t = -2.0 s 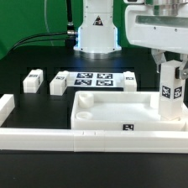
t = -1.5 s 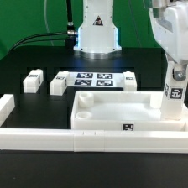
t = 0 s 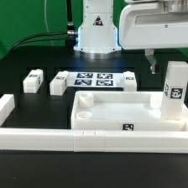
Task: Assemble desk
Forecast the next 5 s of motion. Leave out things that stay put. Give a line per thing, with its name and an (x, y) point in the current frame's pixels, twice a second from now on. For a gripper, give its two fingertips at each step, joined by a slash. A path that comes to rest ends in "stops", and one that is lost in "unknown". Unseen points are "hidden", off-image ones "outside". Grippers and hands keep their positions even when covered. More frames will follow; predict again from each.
gripper: (161, 72)/outside (159, 76)/outside (167, 75)/(184, 74) (165, 73)/(180, 74) (170, 71)/(180, 75) (163, 70)/outside (156, 72)/outside (155, 74)/outside (164, 75)/(185, 73) (167, 75)/(182, 73) (165, 73)/(182, 74)

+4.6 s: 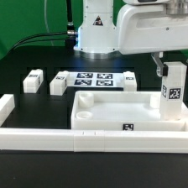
white square leg with tags: (173, 92) (172, 92) (172, 92) (173, 92) (173, 92) (173, 92) (173, 92) (172, 92) (168, 91) (168, 89) (168, 86)
white desk top with sockets: (128, 113) (128, 113) (128, 113) (128, 113) (128, 113) (128, 113) (128, 113) (127, 112) (122, 109) stops
gripper: (166, 75)/(182, 73) (165, 73)/(182, 74) (169, 72)/(181, 75) (166, 70)/(186, 77) (159, 71)/outside (158, 72)/outside (159, 74)/outside (168, 73)/(184, 71) (166, 71)/(184, 72) (158, 68)/(174, 71) (158, 56)/outside

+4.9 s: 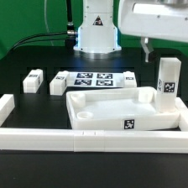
gripper: (155, 62)/outside (149, 40)/(185, 43) (145, 44)/(180, 46) (130, 58)/(159, 60) (123, 64)/(152, 65) (117, 66)/(146, 66) (114, 72)/(141, 73) (113, 75)/(140, 75) (114, 77)/(141, 77) (113, 80)/(138, 80) (115, 83)/(140, 83)

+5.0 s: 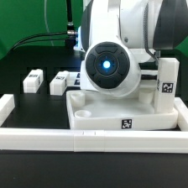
white square leg with tags: hidden hidden hidden (126, 64) (127, 53) (130, 59) (121, 63) (108, 65) (96, 69) (84, 70) (80, 71)
gripper: (115, 83)/(140, 83) (121, 83)/(132, 83) (121, 76)/(133, 76) (120, 58)/(133, 58) (120, 50)/(133, 48) (121, 52)/(136, 50) (113, 51)/(128, 50) (97, 50)/(113, 49) (91, 52)/(108, 51) (75, 52)/(91, 53) (67, 54)/(83, 55)

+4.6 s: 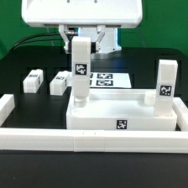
white square leg with tags: (166, 89) (166, 89) (166, 89) (166, 89) (166, 89) (165, 89) (163, 88) stops
white square leg with tags: (81, 70) (79, 71) (79, 73) (80, 76) (79, 79) (77, 84) (76, 85) stops
gripper: (72, 52)/(89, 52) (68, 54)/(84, 55) (70, 55)/(86, 56) (73, 59)/(89, 59) (71, 63)/(87, 63) (70, 67)/(85, 68) (70, 69)/(85, 70) (61, 64)/(95, 65) (61, 53)/(98, 53) (62, 63)/(97, 60) (62, 65)/(97, 62)

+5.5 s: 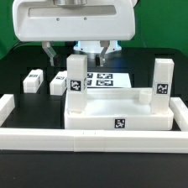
white square leg with tags: (162, 87) (162, 87) (163, 87) (170, 89) stops
white desk top with sockets: (118, 109) (117, 109) (119, 109) (125, 110) stops
white square leg with tags: (77, 85) (75, 85) (76, 85) (83, 85) (84, 86) stops
gripper: (58, 66)/(94, 66) (62, 68)/(84, 67) (66, 68)/(82, 68) (75, 67)/(84, 70) (80, 67)/(86, 71) (72, 66)/(95, 70) (70, 68)/(104, 69) (69, 71)/(105, 69) (73, 72)/(96, 69) (76, 71)/(92, 70) (79, 70)/(91, 73)

